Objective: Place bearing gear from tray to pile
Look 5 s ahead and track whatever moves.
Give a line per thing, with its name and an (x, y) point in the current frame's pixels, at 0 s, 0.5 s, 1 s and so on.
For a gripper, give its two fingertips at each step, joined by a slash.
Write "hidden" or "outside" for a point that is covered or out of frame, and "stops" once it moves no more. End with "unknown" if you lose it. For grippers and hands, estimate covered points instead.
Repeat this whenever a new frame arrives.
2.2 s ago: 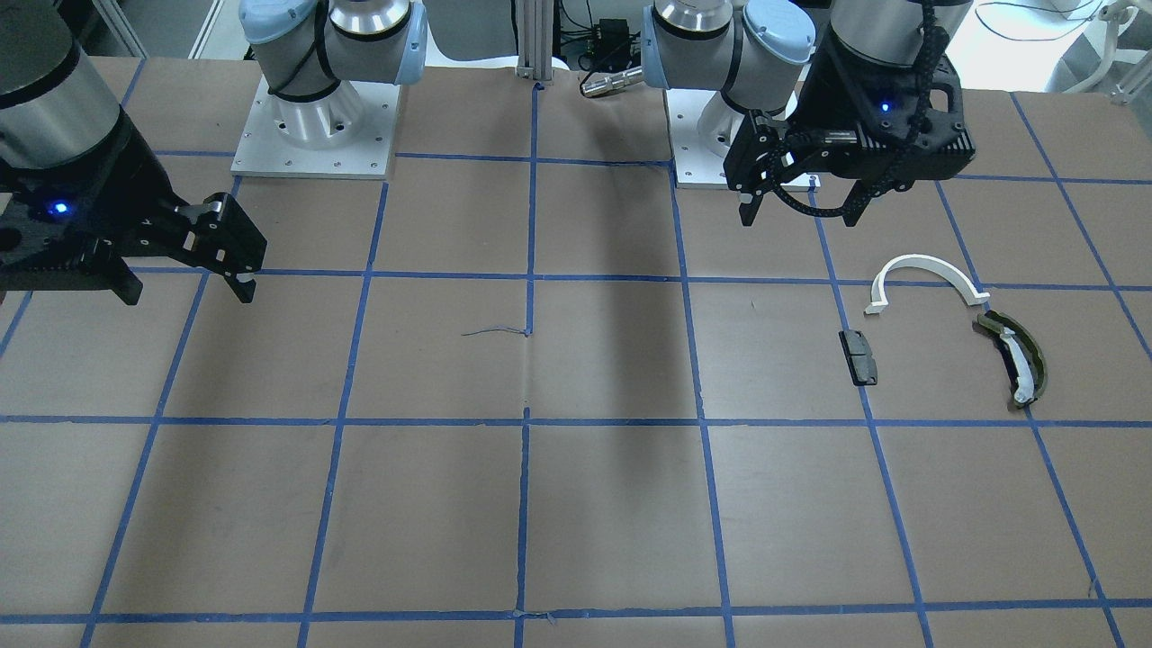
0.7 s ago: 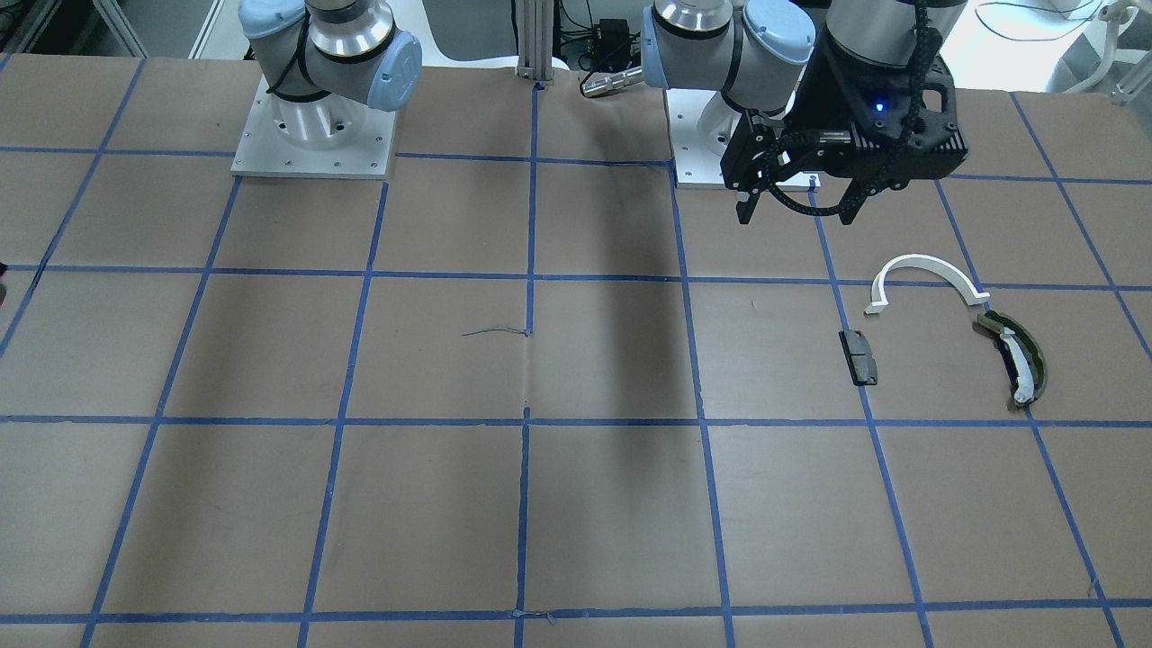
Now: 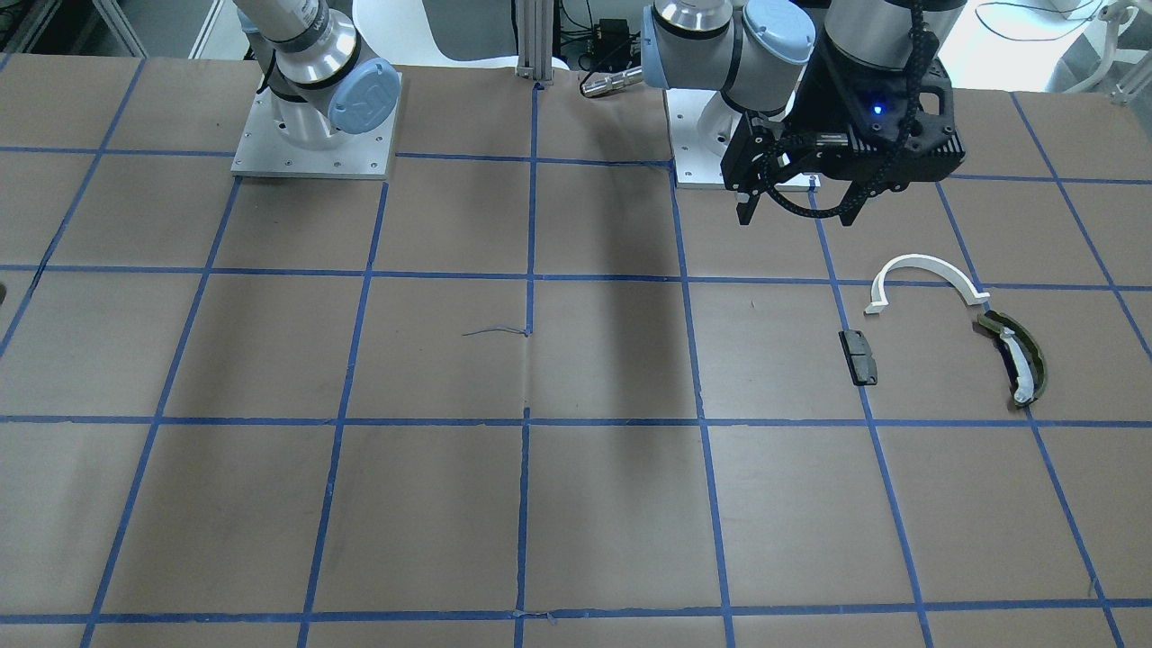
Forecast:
robot's right gripper: outside outside outside outside outside outside outside outside (25, 327)/(1, 326) (284, 350)/(263, 347) (471, 396)/(451, 394)

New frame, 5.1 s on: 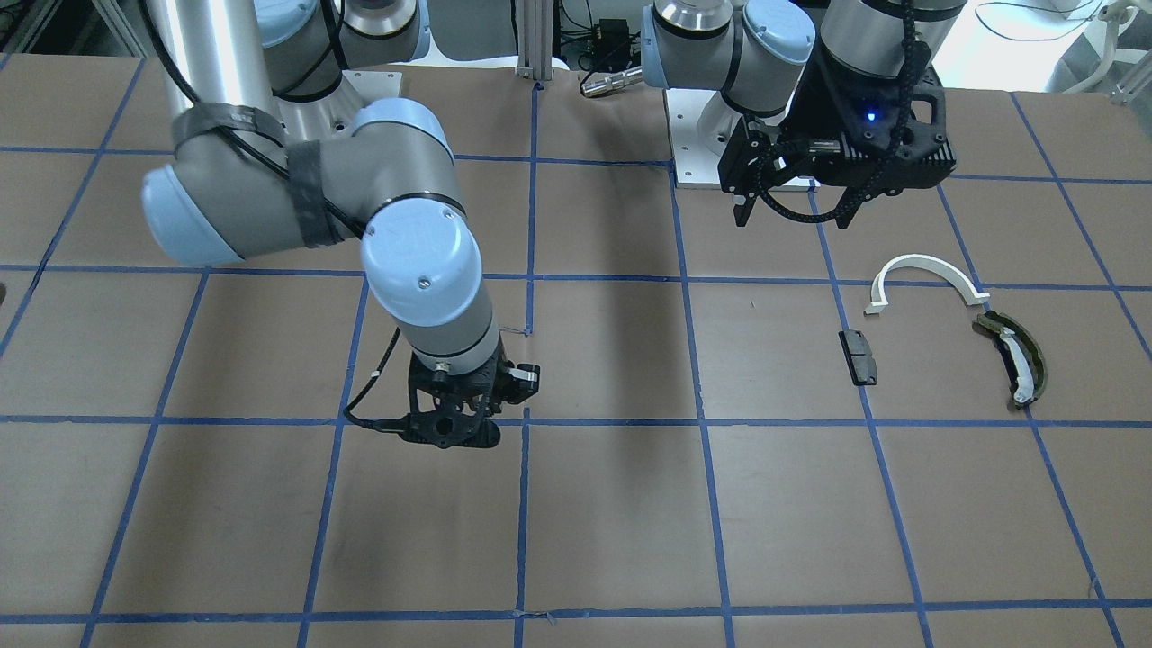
robot's left gripper: (834, 224)/(742, 222) (834, 222)/(742, 220) (840, 218)/(749, 217) (844, 233)/(753, 233) (745, 265)/(660, 262) (633, 341)/(557, 342) (595, 382)/(528, 390) (573, 402)/(508, 409) (567, 419)/(504, 425) (573, 432)/(511, 440) (564, 437)/(523, 442)
robot's right gripper: (495, 403)/(476, 402) (543, 423)/(524, 422) (547, 422)/(486, 424) (358, 392)/(273, 391) (88, 353)/outside outside outside outside outside outside outside

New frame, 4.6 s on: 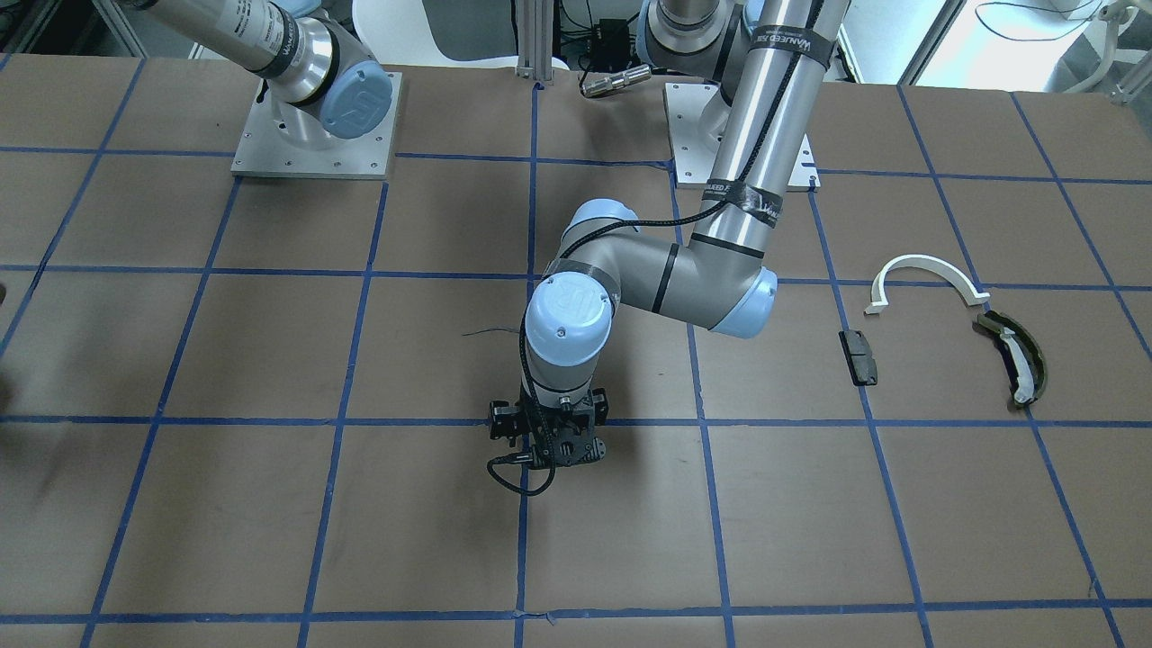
robot's left gripper: (573, 433)/(512, 441) (563, 437)/(526, 442) (569, 440)/(554, 443) (622, 445)/(606, 448) (761, 437)/(744, 439) (927, 421)/(909, 419) (970, 397)/(954, 394) (937, 378)/(923, 375) (952, 380)/(905, 372) (954, 386)/(891, 372) (889, 394)/(821, 379)
robot's right gripper: outside outside outside outside outside outside outside (93, 398)/(62, 416) (339, 406)/(312, 415) (505, 420)/(482, 424) (531, 430)/(501, 434)

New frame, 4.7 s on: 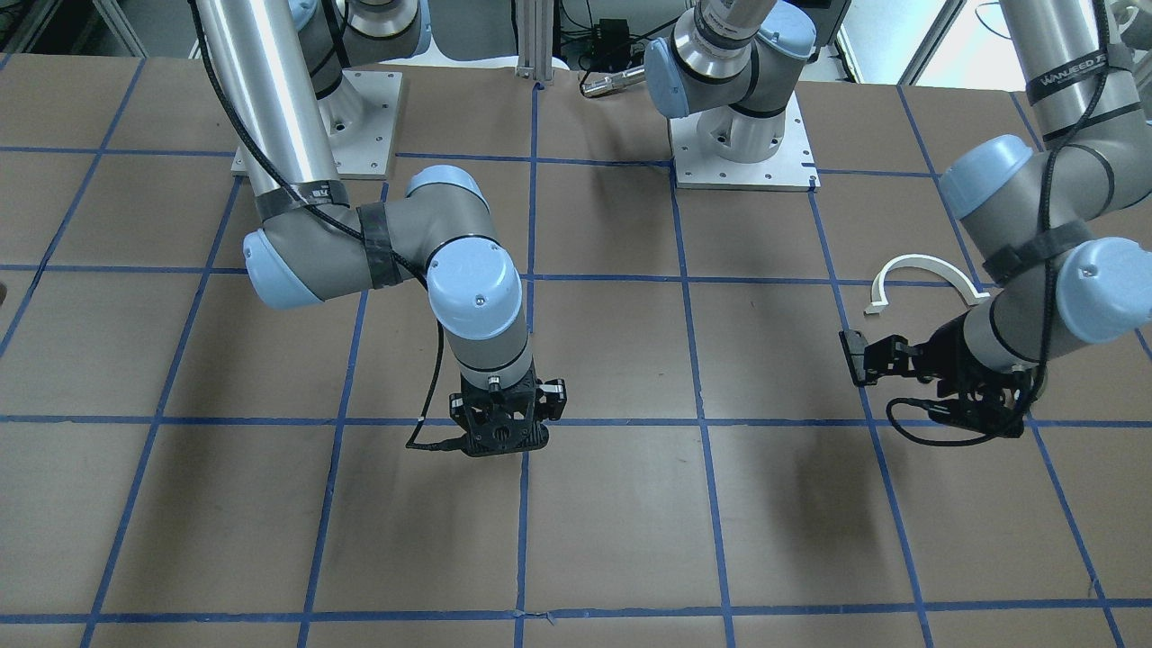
robot's left gripper: (934, 390)/(868, 376) (862, 396)/(794, 382) (741, 403)/(673, 390) (593, 406)/(523, 401) (543, 422)/(475, 424) (546, 423)/(479, 426) (550, 428)/(488, 431) (552, 439)/(492, 440) (548, 443)/(495, 445) (532, 444)/(514, 444) (571, 444)/(554, 444)
robot's right gripper: (526, 426)/(503, 429) (525, 426)/(473, 432) (384, 387)/(303, 387) (317, 300)/(227, 294) (304, 297)/(212, 287) (310, 305)/(219, 299) stops

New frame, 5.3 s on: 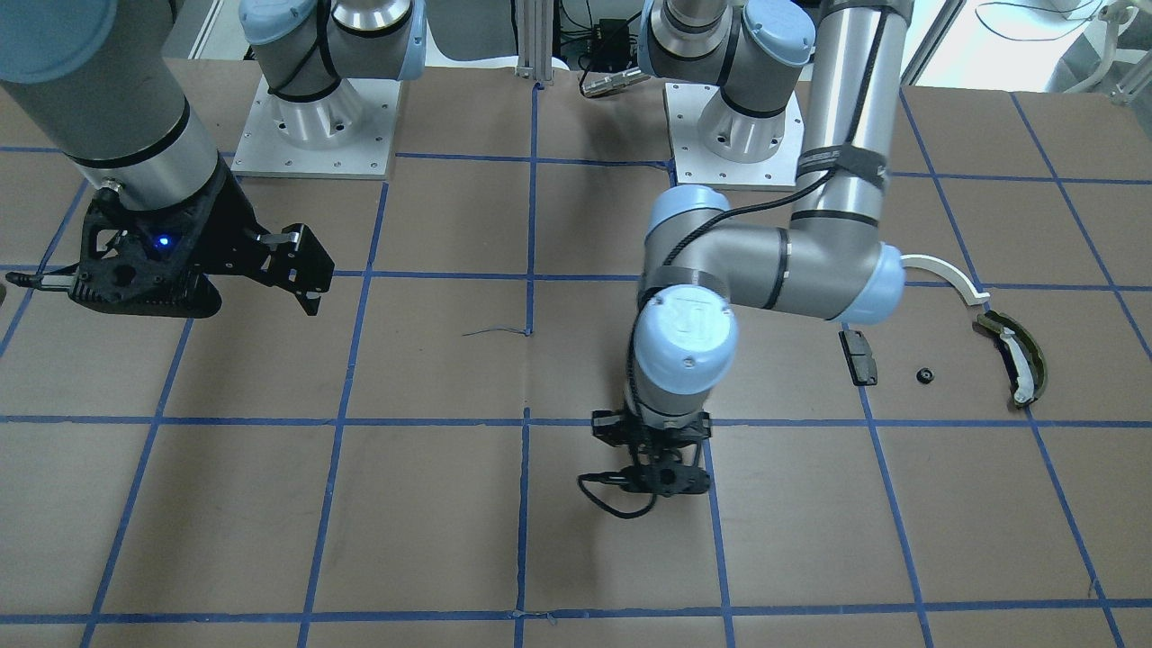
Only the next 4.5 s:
robot's left gripper: (647, 448)/(629, 448) (784, 432)/(767, 429) (885, 412)/(868, 408) (925, 386)/(909, 383) (924, 382)/(897, 376) (945, 371)/(879, 357) (853, 289)/(770, 284) (786, 220)/(695, 216) (818, 248)/(729, 242) (851, 245)/(761, 239)

